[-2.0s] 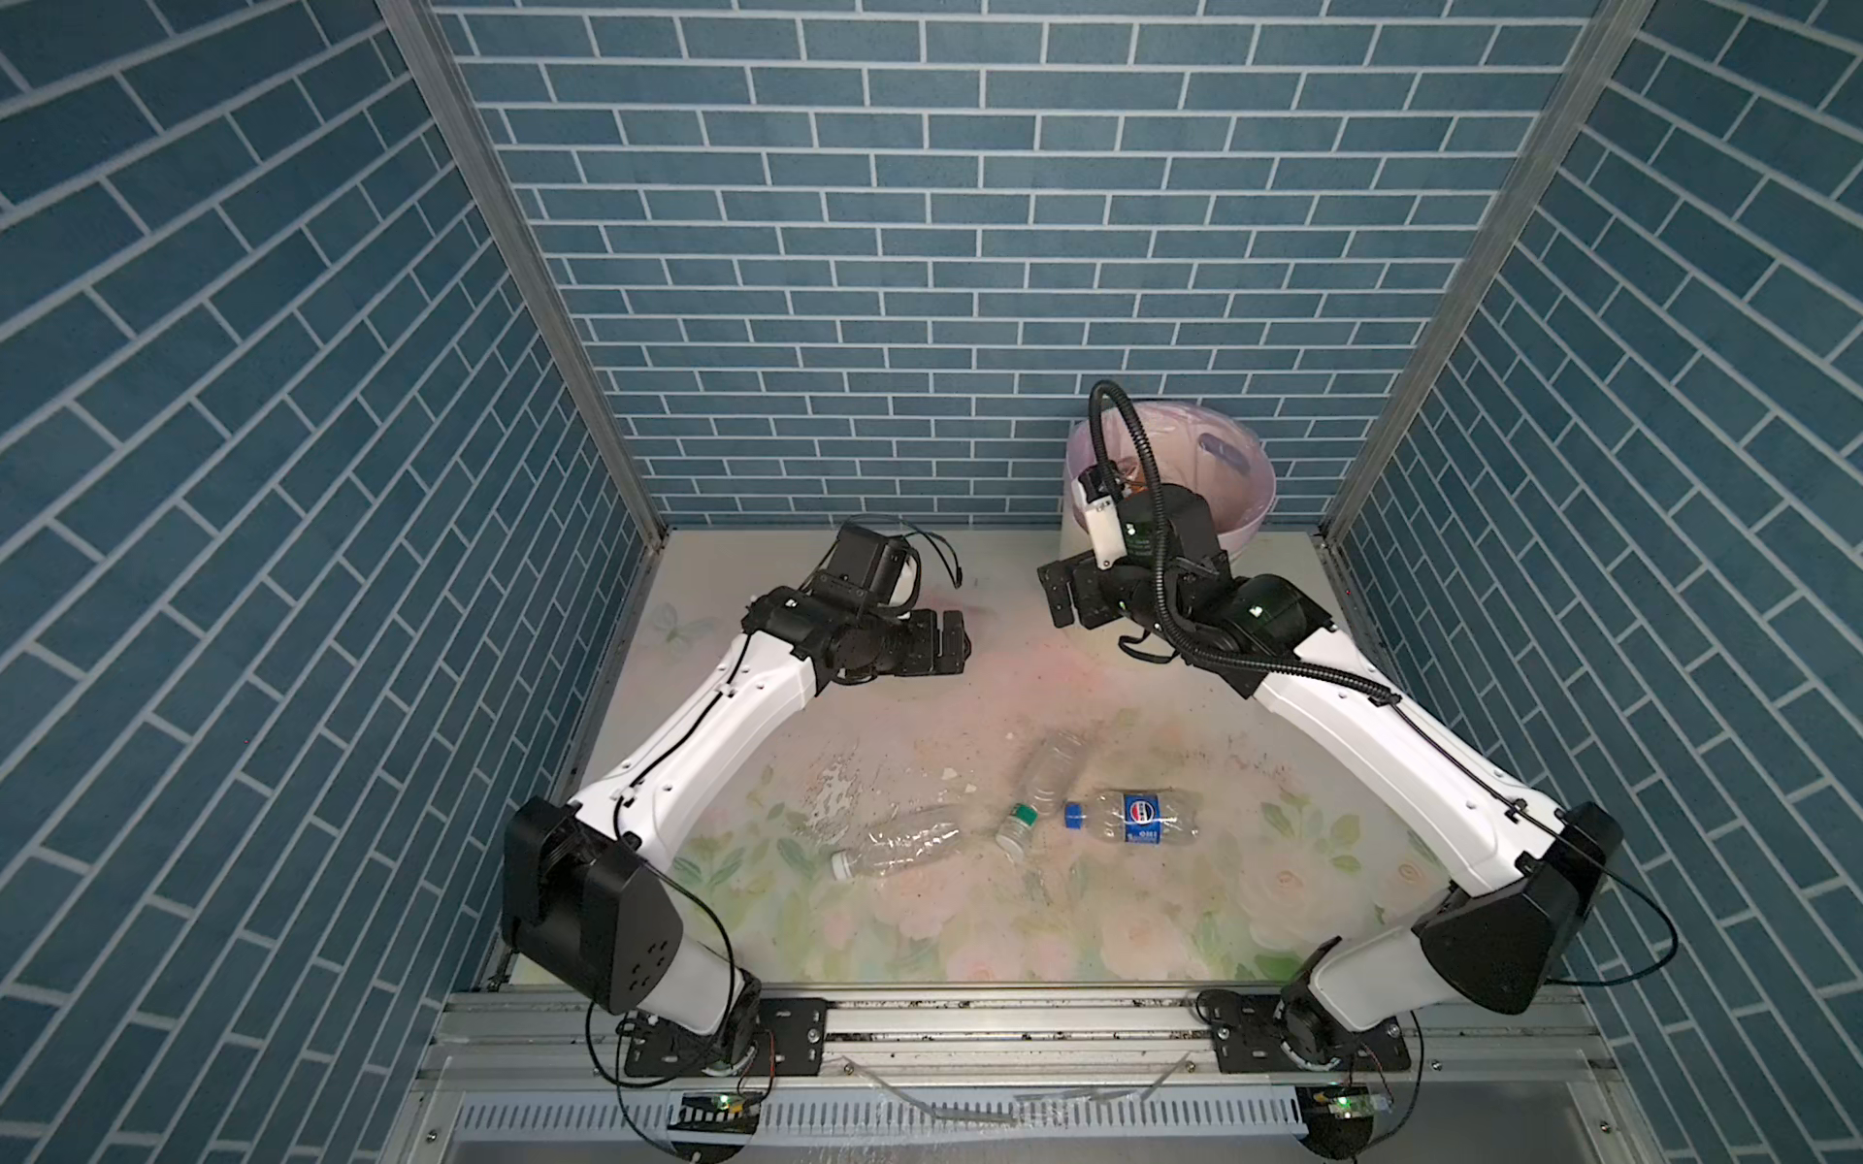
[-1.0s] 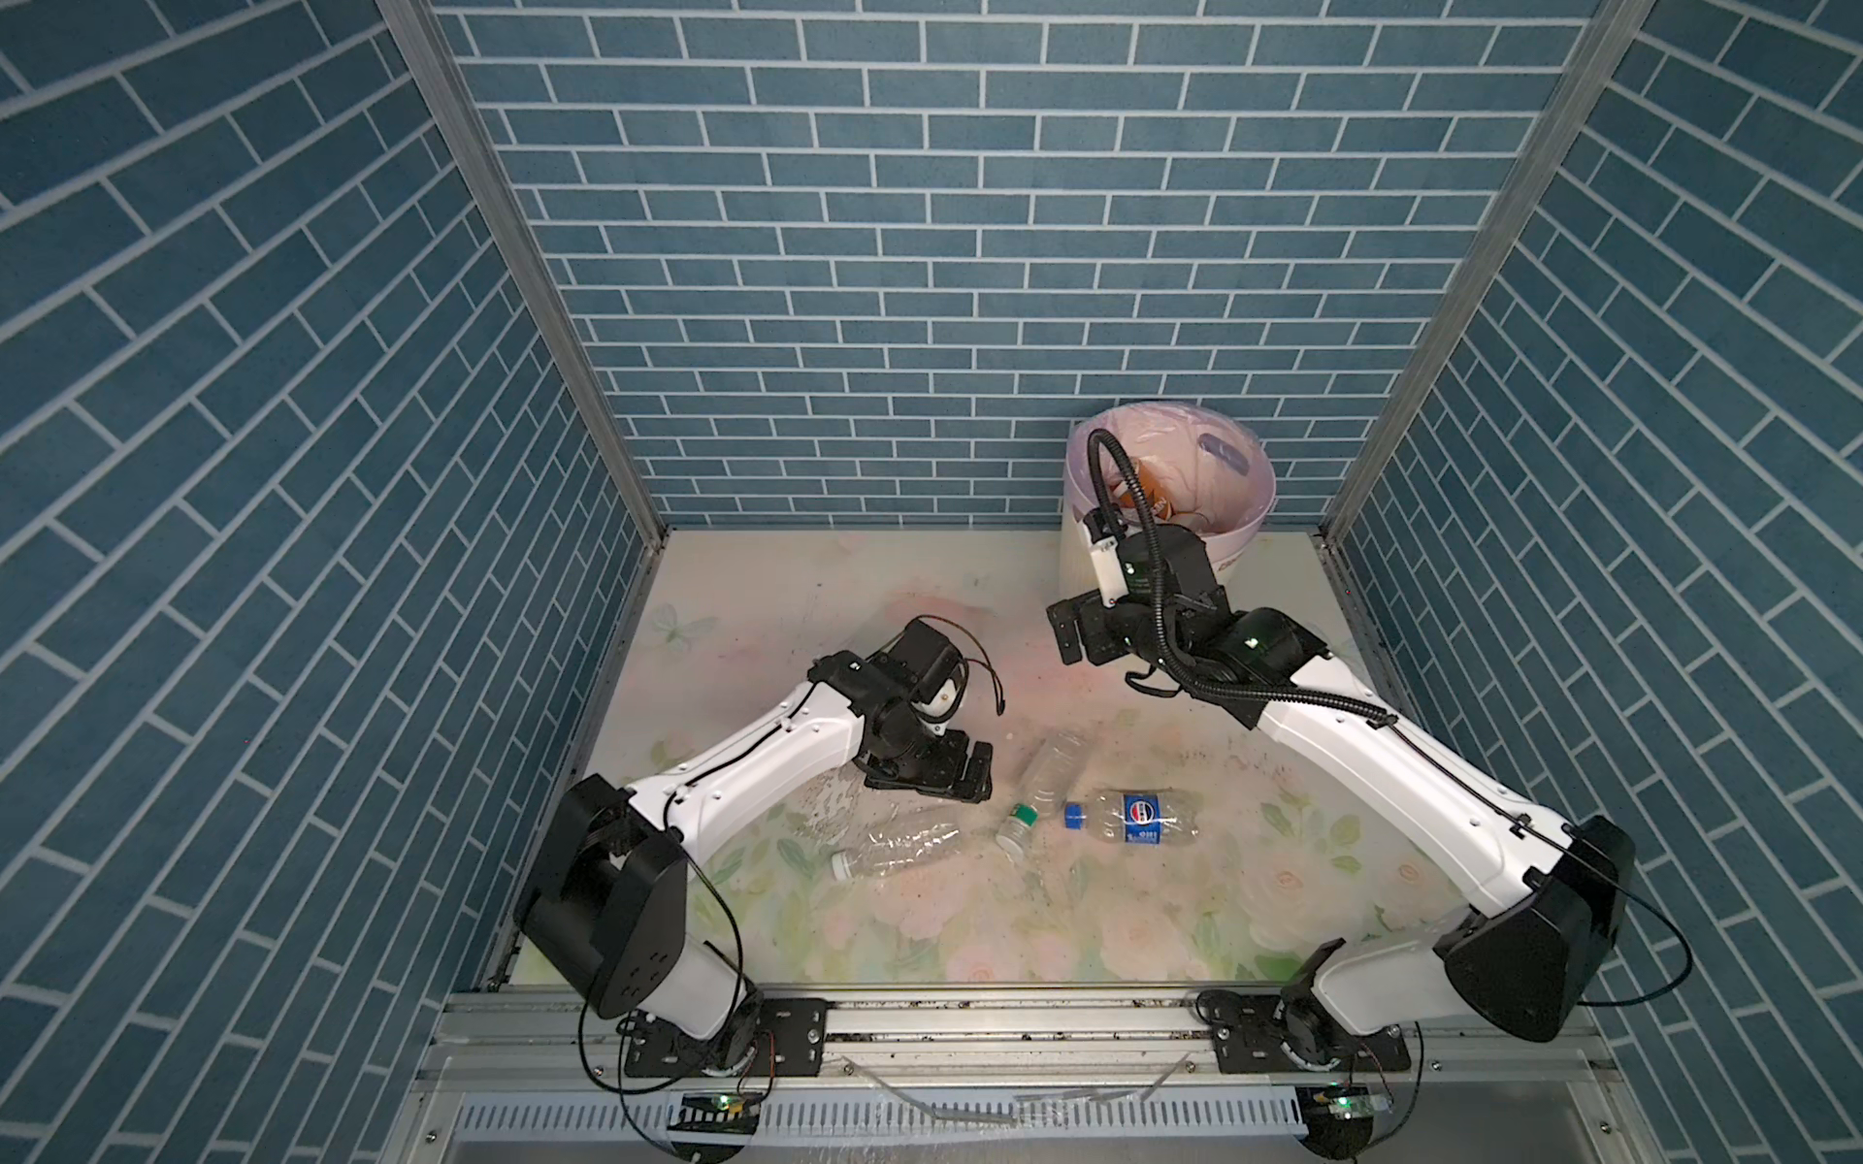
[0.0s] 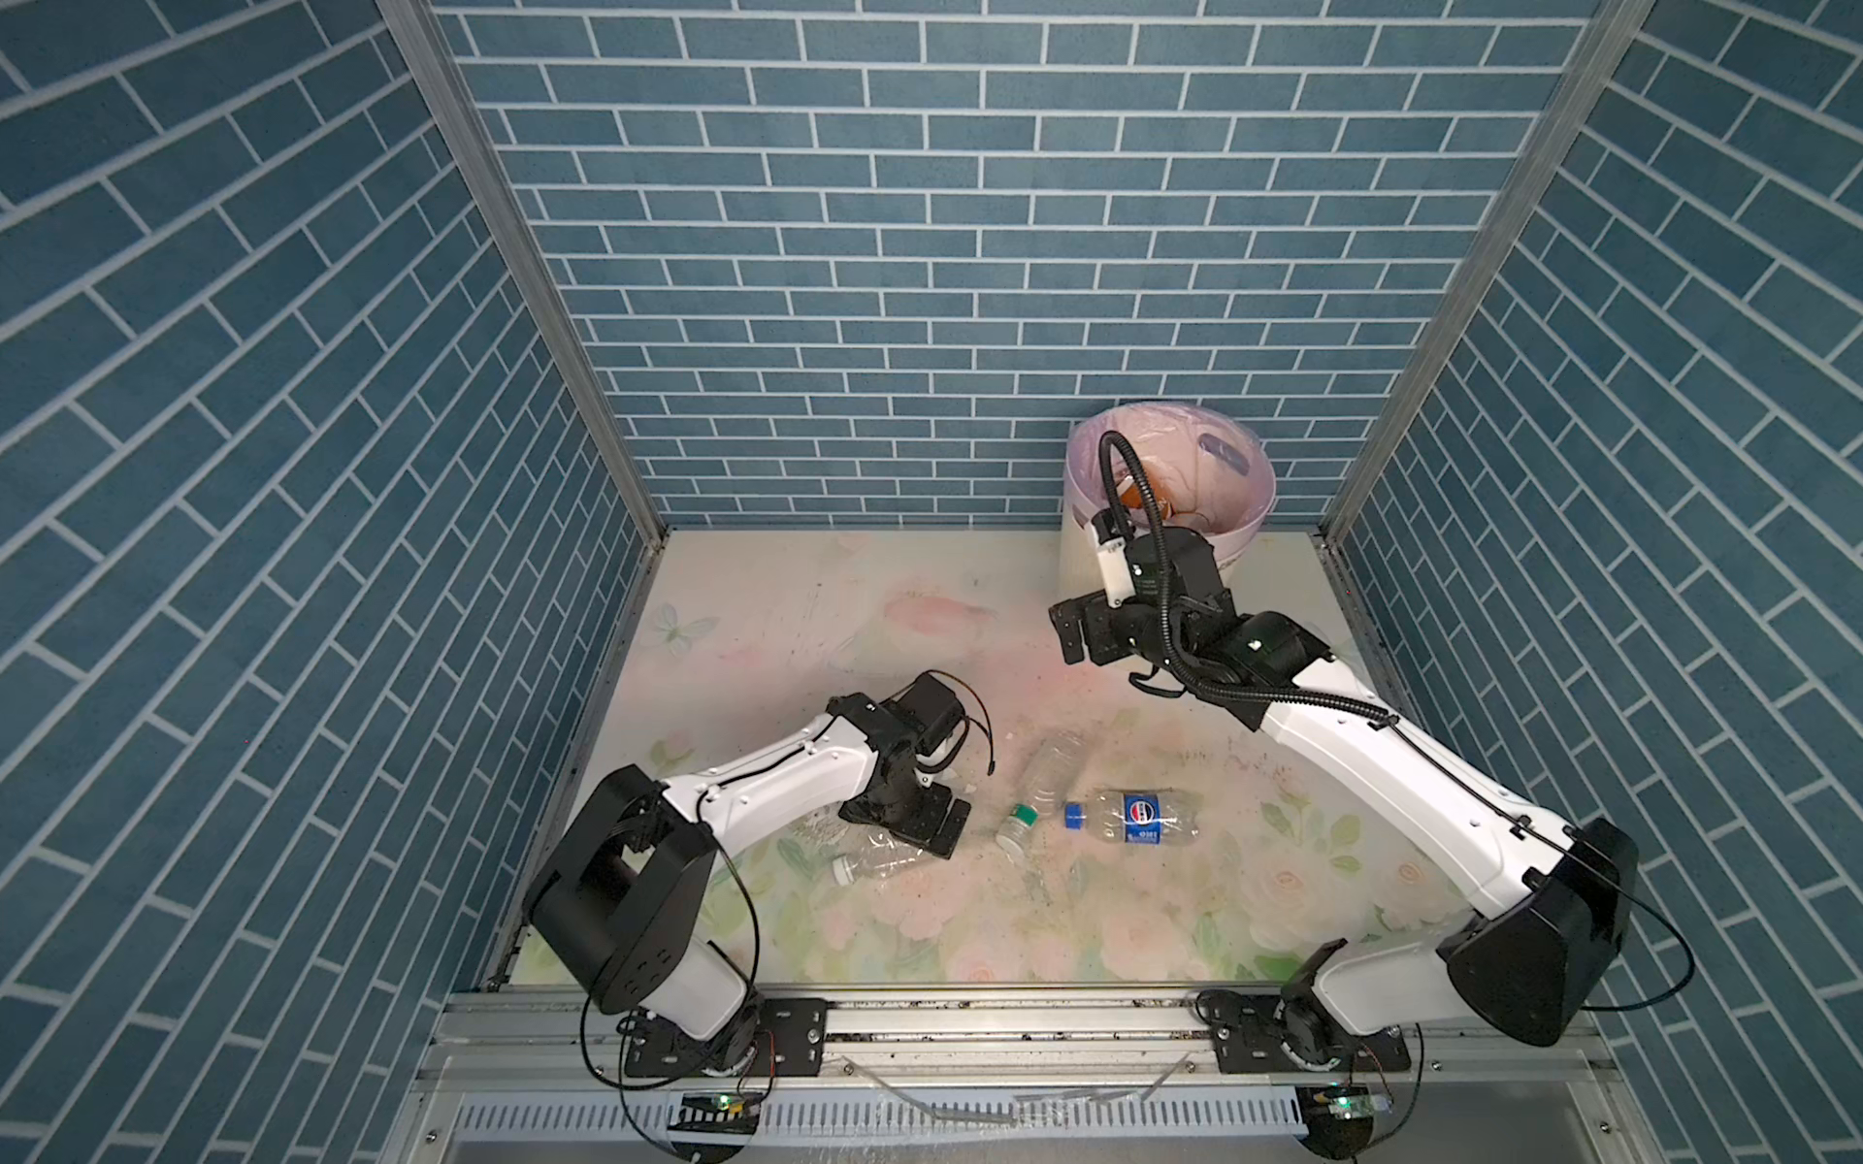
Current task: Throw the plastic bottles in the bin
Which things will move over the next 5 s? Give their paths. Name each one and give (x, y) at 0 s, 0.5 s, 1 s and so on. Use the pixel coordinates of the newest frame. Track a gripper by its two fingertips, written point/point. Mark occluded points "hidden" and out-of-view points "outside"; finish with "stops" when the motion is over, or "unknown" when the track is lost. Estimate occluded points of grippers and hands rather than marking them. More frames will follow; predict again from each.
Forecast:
clear bottle with white cap: (902, 844) (898, 849) (913, 812) (938, 645) (985, 559) (1021, 538) (1037, 531) (1055, 520) (1169, 432) (1201, 466) (1176, 515)
robot's left gripper: (883, 822)/(952, 849) (877, 825)/(943, 852) (906, 792)/(951, 809) (919, 619)/(960, 614) (966, 518)/(1003, 503) (1003, 522)/(1040, 506) (1009, 523)/(1049, 503) (968, 496)/(1027, 466) (987, 483)/(1050, 467) (986, 502)/(1049, 489) (981, 545)/(1044, 534)
robot's right gripper: (1054, 612)/(1128, 588) (1055, 611)/(1129, 587) (1063, 608)/(1135, 588) (1064, 599)/(1135, 584) (1028, 605)/(1089, 591) (1003, 564)/(1053, 555) (1004, 565)/(1028, 560) (1028, 560)/(1051, 556) (1194, 408)/(1231, 402) (1161, 469)/(1233, 463) (1198, 418)/(1293, 415)

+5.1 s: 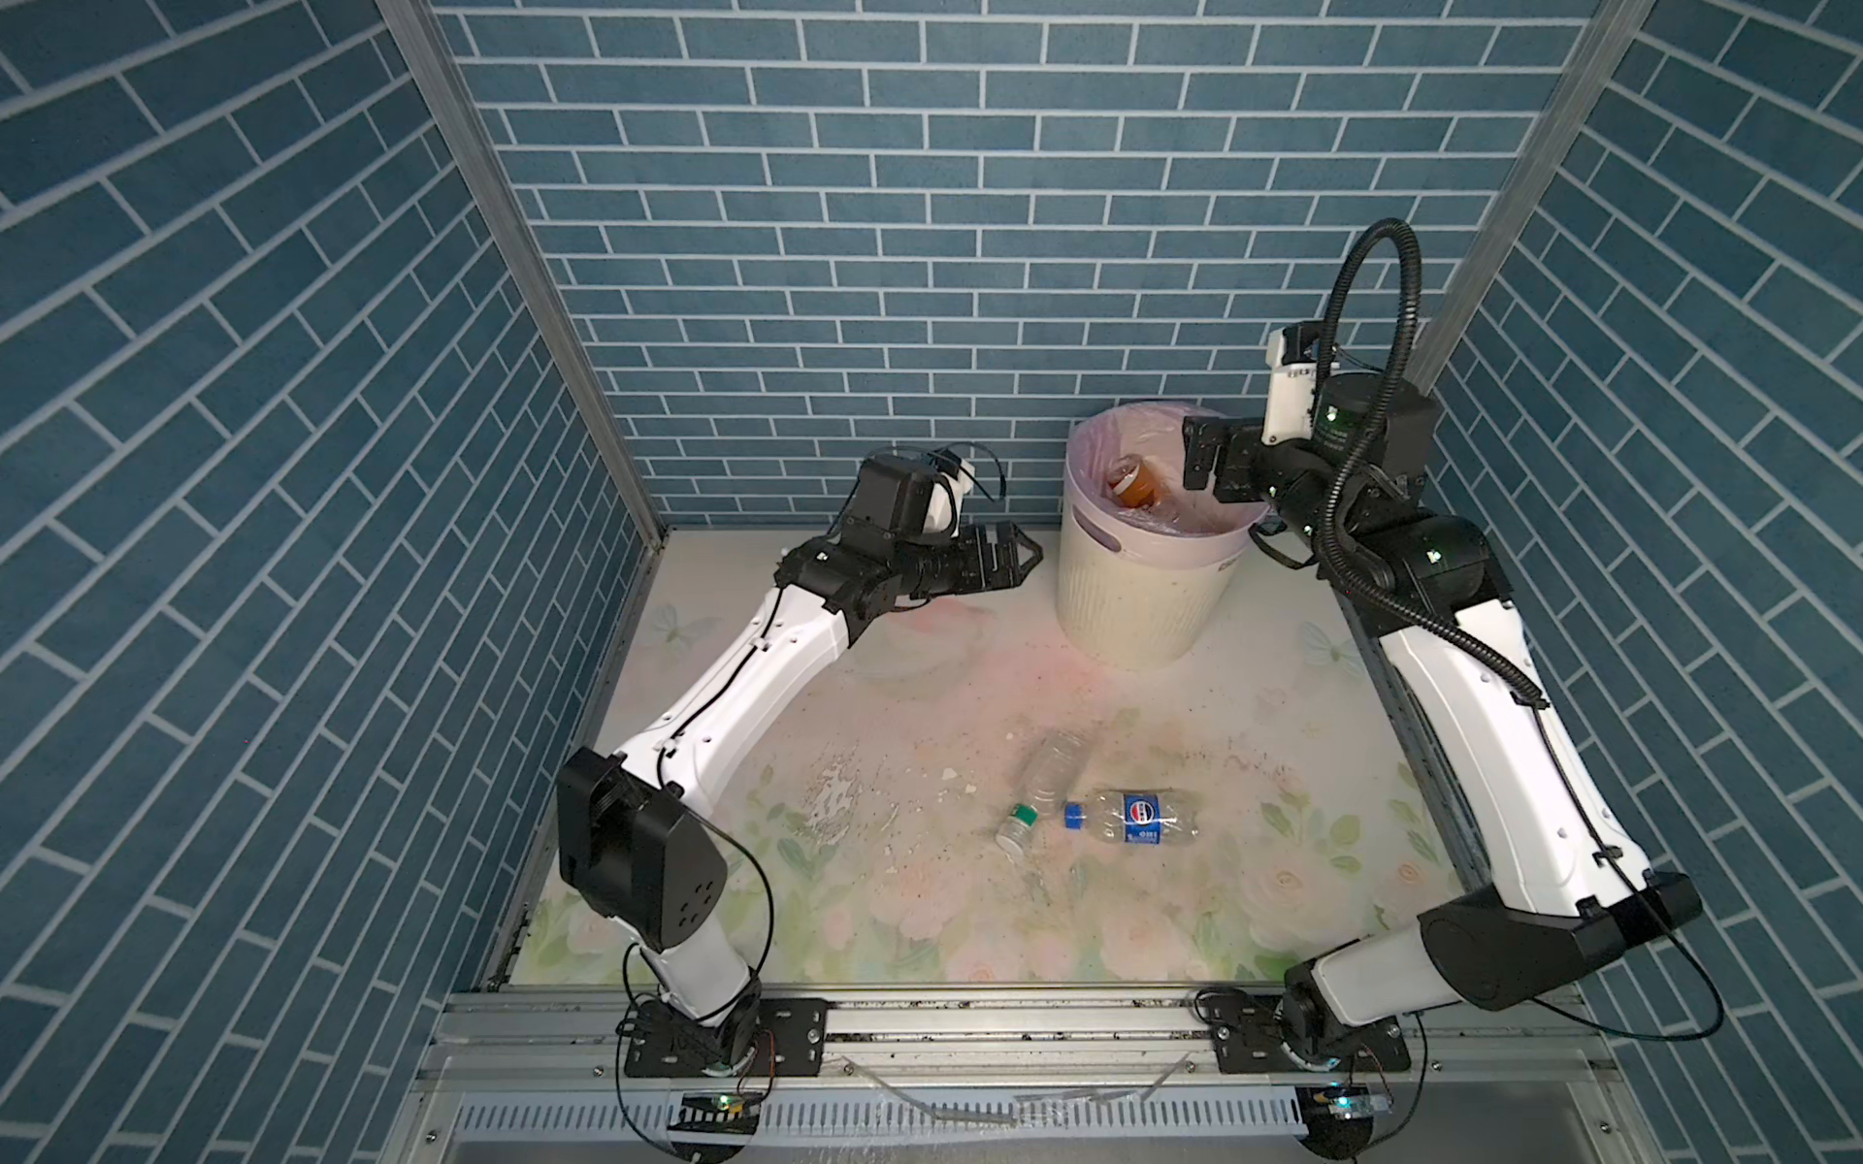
clear bottle with green band: (1042, 786) (1042, 786) (1042, 786) (1042, 786) (1042, 786) (1042, 786) (1019, 780) (1001, 710) (1014, 668) (1028, 626) (1025, 620)
robot's left gripper: (978, 564)/(1040, 553) (943, 648)/(1008, 642) (929, 717)/(997, 721) (969, 760)/(1035, 782) (1009, 752)/(1074, 782) (1013, 764)/(1072, 791) (1004, 772)/(1041, 788) (994, 691)/(1028, 700) (1023, 631)/(1056, 643) (1018, 615)/(1053, 629) (1011, 609)/(1053, 624)
robot's right gripper: (1184, 423)/(1278, 418) (1076, 512)/(1158, 489) (1059, 606)/(1133, 581) (1112, 637)/(1190, 620) (1144, 646)/(1223, 639) (1163, 641)/(1240, 642) (1161, 638)/(1236, 642) (1128, 616)/(1192, 629) (1068, 570)/(1119, 586) (1023, 573)/(1068, 584) (1018, 568)/(1047, 576)

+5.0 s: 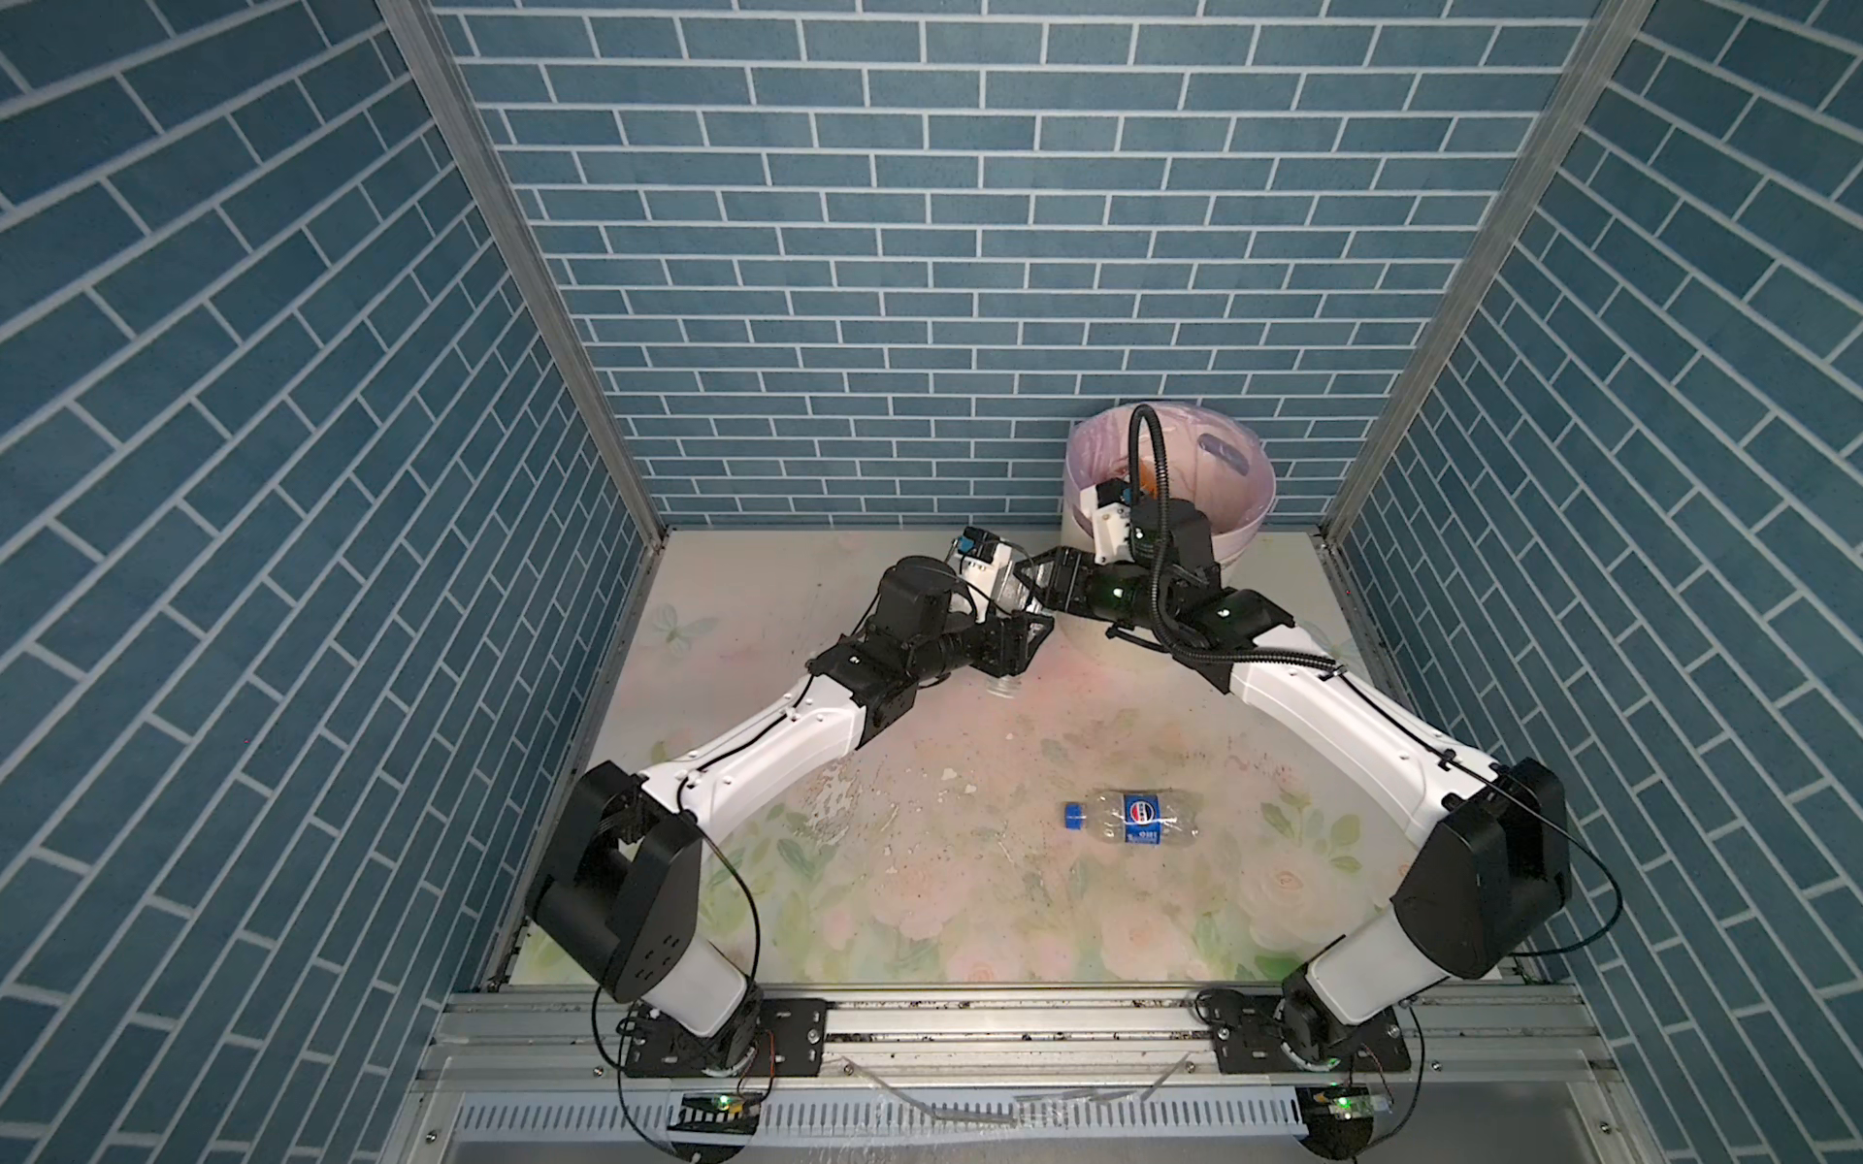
clear bottle with green band: (1025, 620) (1054, 562) (1199, 428) (1214, 402) (1188, 498) stops
blue-label Pepsi bottle: (1132, 818) (1132, 818) (1132, 818) (1132, 818) (1132, 818) (1132, 818) (1132, 818) (1132, 818) (1132, 818) (1130, 813) (1053, 775)
robot's left gripper: (1011, 609)/(1053, 624) (988, 595)/(1049, 616) (984, 547)/(1049, 573) (993, 562)/(1056, 586) (996, 574)/(1058, 597) (999, 587)/(1061, 610) (1051, 643)/(1110, 689) (1096, 728)/(1136, 794) (1119, 771)/(1150, 839) (1116, 798)/(1139, 842) (1058, 777)/(1080, 803)
robot's right gripper: (1018, 568)/(1047, 576) (1040, 529)/(1072, 535) (1194, 375)/(1246, 376) (1209, 358)/(1260, 360) (1192, 376)/(1274, 377) (1191, 394)/(1278, 394) (1208, 491)/(1299, 491) (1228, 624)/(1315, 632) (1263, 670)/(1342, 700) (1259, 664)/(1332, 697) (1252, 657)/(1322, 690)

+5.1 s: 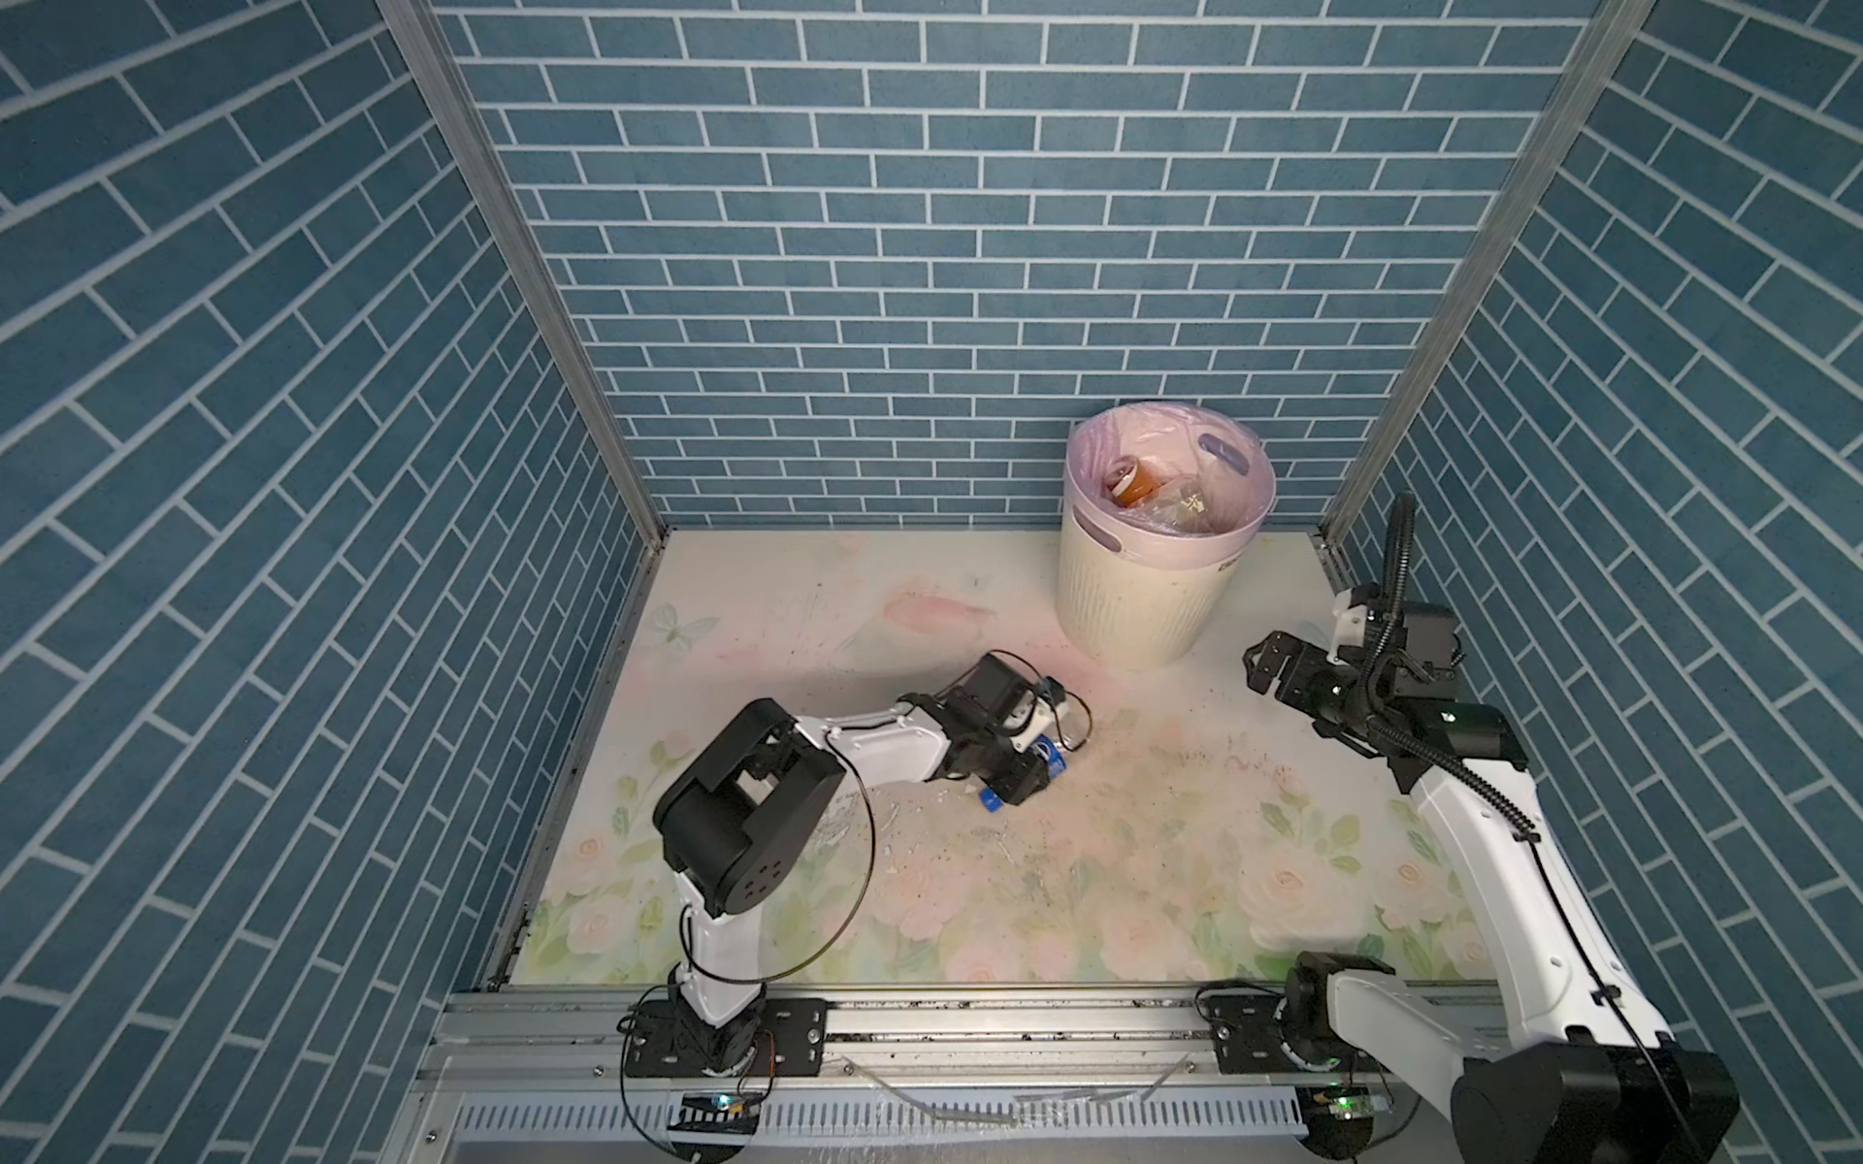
blue-label Pepsi bottle: (1033, 765) (958, 695) (965, 652) (973, 635) (995, 618) (1022, 595) (1188, 425) (1317, 367) (1220, 486) stops
robot's left gripper: (1022, 763)/(1046, 785) (944, 698)/(974, 703) (949, 654)/(979, 656) (959, 641)/(988, 643) (966, 636)/(999, 639) (943, 623)/(1004, 632) (946, 567)/(1012, 581) (971, 564)/(1034, 580) (969, 579)/(1032, 594) (948, 575)/(1014, 591) (776, 567)/(857, 563)
robot's right gripper: (1249, 655)/(1317, 689) (1138, 661)/(1202, 681) (1046, 564)/(1105, 580) (967, 581)/(1017, 590) (962, 587)/(991, 593) (999, 563)/(1030, 570) (1158, 372)/(1203, 375) (1292, 312)/(1348, 318) (1214, 379)/(1309, 383) (1205, 400)/(1299, 402) (1265, 514)/(1360, 525)

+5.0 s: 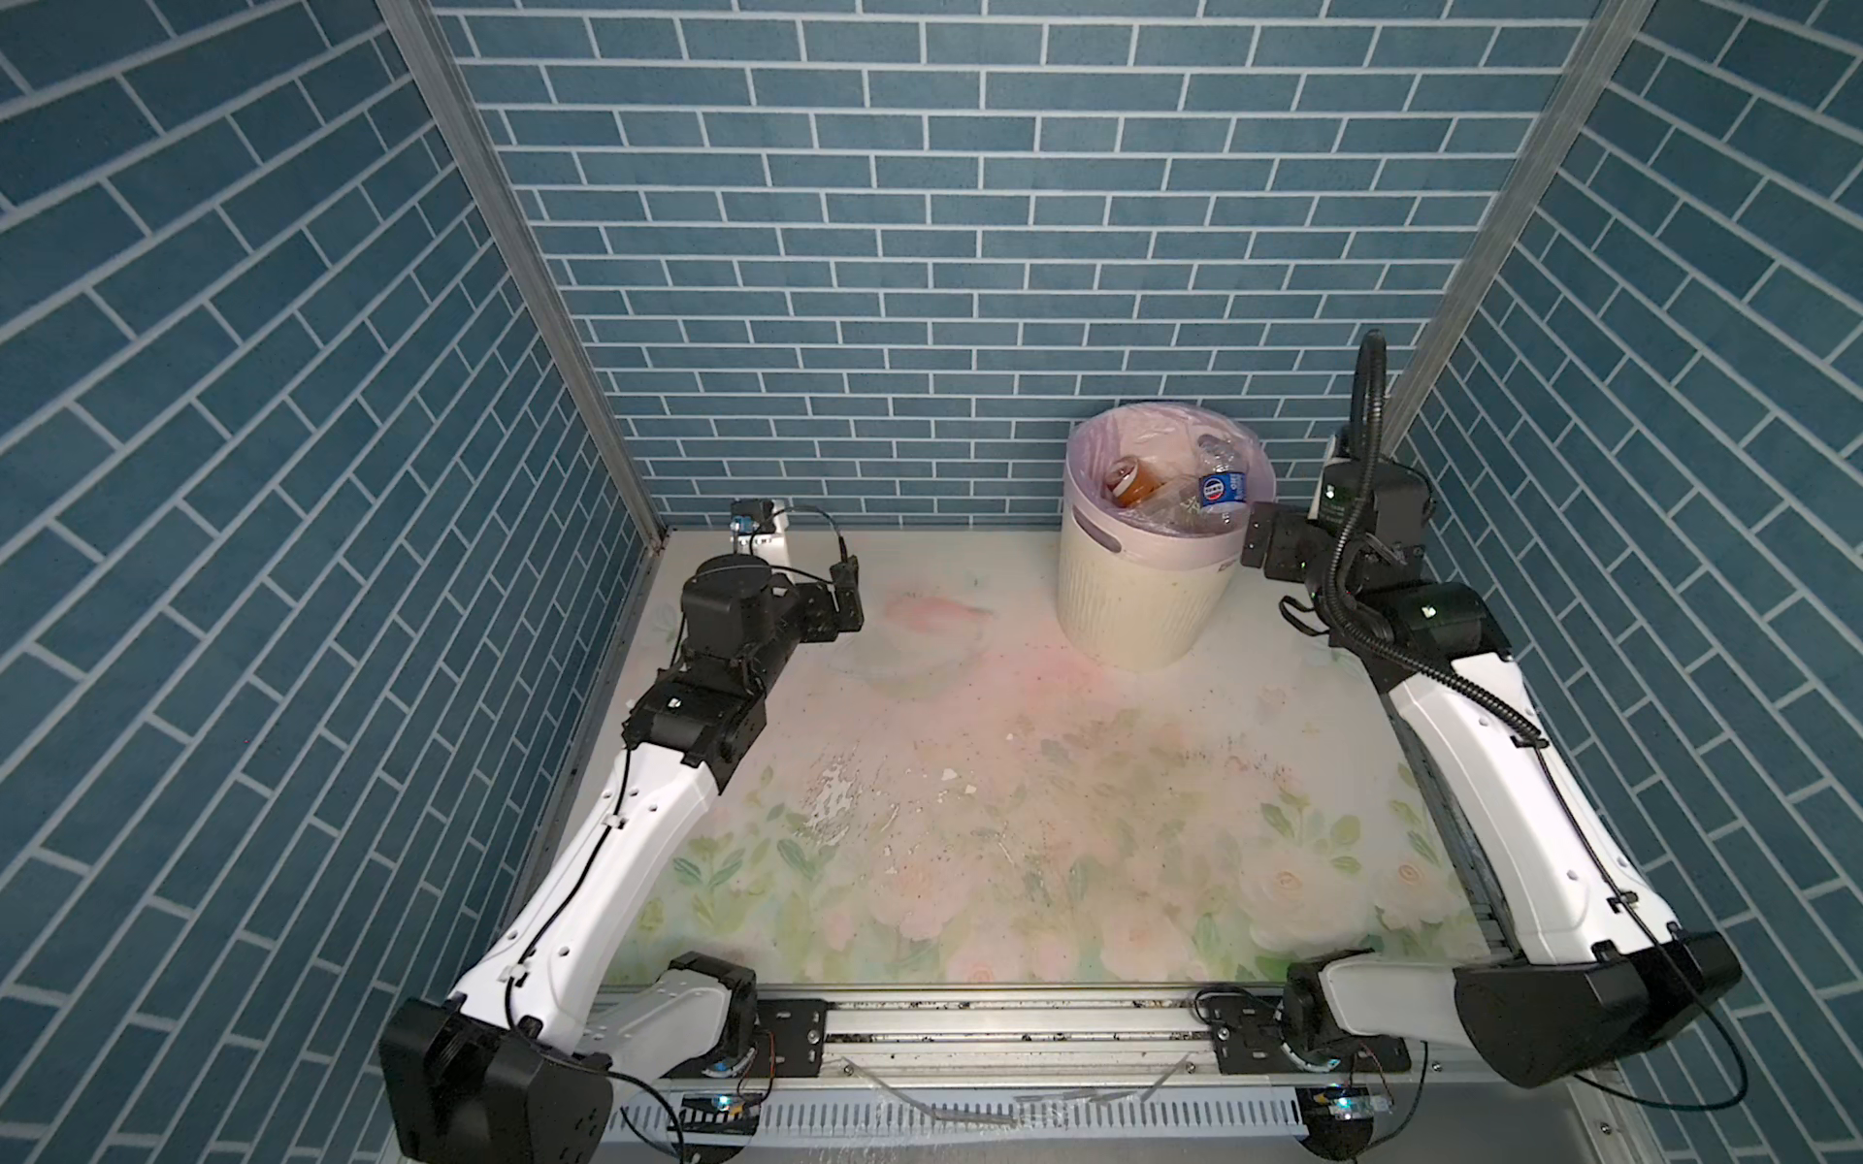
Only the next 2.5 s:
robot's left gripper: (776, 567)/(857, 563) (678, 664)/(757, 648) (690, 700)/(762, 687) (717, 708)/(789, 703) (718, 686)/(790, 682) (718, 686)/(790, 682)
robot's right gripper: (1265, 514)/(1360, 525) (1273, 641)/(1353, 668) (1280, 665)/(1356, 690) (1285, 684)/(1360, 706) (1265, 682)/(1341, 700) (1253, 686)/(1330, 701)

